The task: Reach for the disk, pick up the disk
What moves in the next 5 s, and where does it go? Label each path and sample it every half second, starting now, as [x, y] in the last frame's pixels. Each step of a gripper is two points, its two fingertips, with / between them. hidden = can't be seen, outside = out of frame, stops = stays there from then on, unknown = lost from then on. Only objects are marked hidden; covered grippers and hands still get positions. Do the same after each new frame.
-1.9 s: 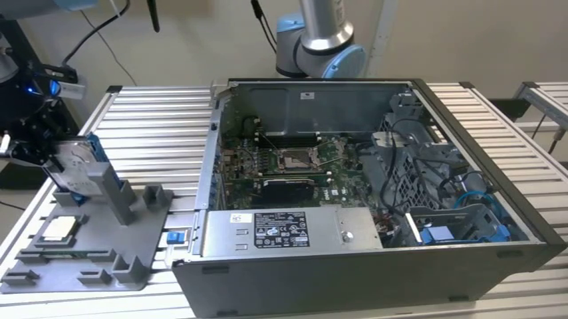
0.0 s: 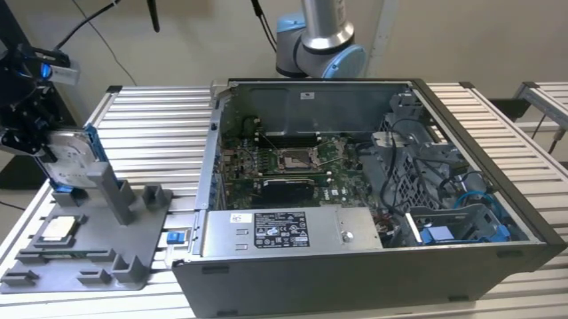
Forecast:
hard disk in blue caddy: [76, 161] [75, 159] [73, 157] [71, 153] [68, 149] [65, 144] [61, 139] [58, 133] [55, 126] [52, 119] [49, 113]
gripper: [55, 156]/[55, 156] [54, 154]/[54, 154] [52, 151]/[52, 151] [50, 148]/[50, 148] [48, 145]/[48, 145] [46, 140]/[46, 140] [43, 135]/[43, 135] [39, 129]/[39, 129] [34, 122]/[34, 122] [29, 116]/[29, 116] [25, 109]/[25, 109]

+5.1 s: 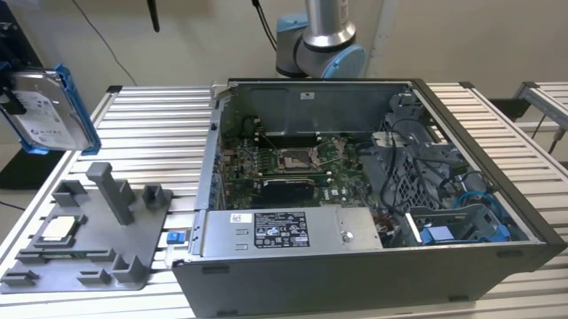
hard disk in blue caddy: [48, 112] [45, 107] [42, 102] [40, 96] [37, 91] [39, 88] [41, 84] [39, 78] [32, 67] [27, 59] [25, 57]
gripper: [24, 108]/[24, 108] [19, 101]/[19, 101] [15, 95]/[15, 95] [12, 91]/[12, 91] [10, 87]/[10, 87] [13, 86]/[13, 86] [15, 84]/[15, 84] [9, 75]/[9, 75] [2, 64]/[2, 64] outside outside

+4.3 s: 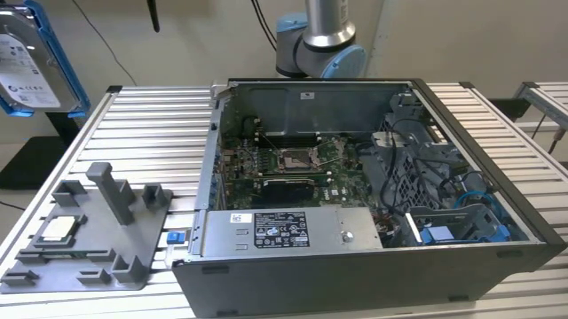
hard disk in blue caddy: [27, 60] [26, 58] [24, 55] [22, 53] [21, 52] [20, 49] [21, 48] [25, 48] [35, 48] [45, 48] [54, 49]
gripper: outside outside outside outside outside outside outside outside [7, 48]/[7, 48] [17, 48]/[17, 48] [29, 48]/[29, 48]

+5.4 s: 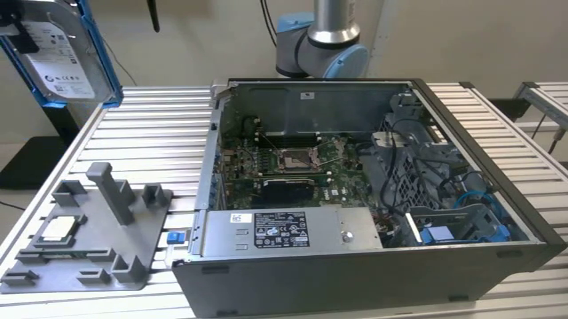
hard disk in blue caddy: [62, 49] [73, 49] [82, 50] [91, 50] [100, 50] [109, 50] [119, 50] [127, 50] [135, 50] [143, 50] [151, 50]
gripper: [37, 48]/[37, 48] [48, 48]/[48, 48] [57, 48]/[57, 48] [67, 48]/[67, 48] [77, 48]/[77, 48] [86, 48]/[86, 48] [95, 48]/[95, 48] [104, 47]/[104, 47] [112, 47]/[112, 47] [120, 47]/[120, 47] [128, 47]/[128, 47]

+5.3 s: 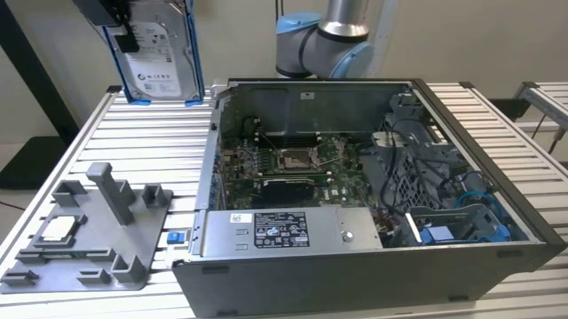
hard disk in blue caddy: [155, 50] [165, 50] [174, 50] [185, 50] [194, 49] [204, 49] [213, 49] [221, 49] [232, 48] [243, 48] [251, 48]
gripper: [133, 47]/[133, 47] [143, 47]/[143, 47] [154, 47]/[154, 47] [164, 47]/[164, 47] [174, 47]/[174, 47] [183, 47]/[183, 47] [193, 47]/[193, 47] [202, 47]/[202, 47] [212, 46]/[212, 46] [221, 46]/[221, 46] [230, 46]/[230, 46]

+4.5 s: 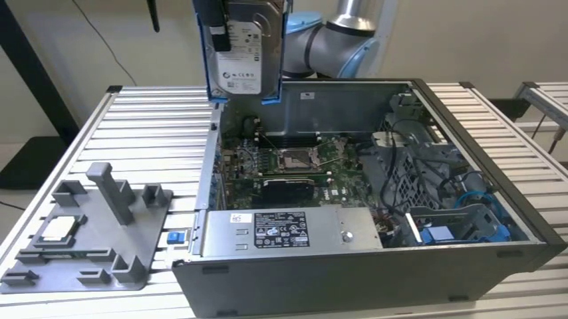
hard disk in blue caddy: [243, 48] [251, 48] [259, 47] [266, 47] [276, 47] [285, 47] [297, 47] [306, 47] [314, 46] [323, 46] [331, 46]
gripper: [221, 46]/[221, 46] [230, 46]/[230, 46] [239, 46]/[239, 46] [246, 46]/[246, 46] [253, 46]/[253, 46] [265, 46]/[265, 46] [276, 46]/[276, 46] [286, 46]/[286, 46] [293, 46]/[293, 46] [301, 46]/[301, 46] [309, 46]/[309, 46]

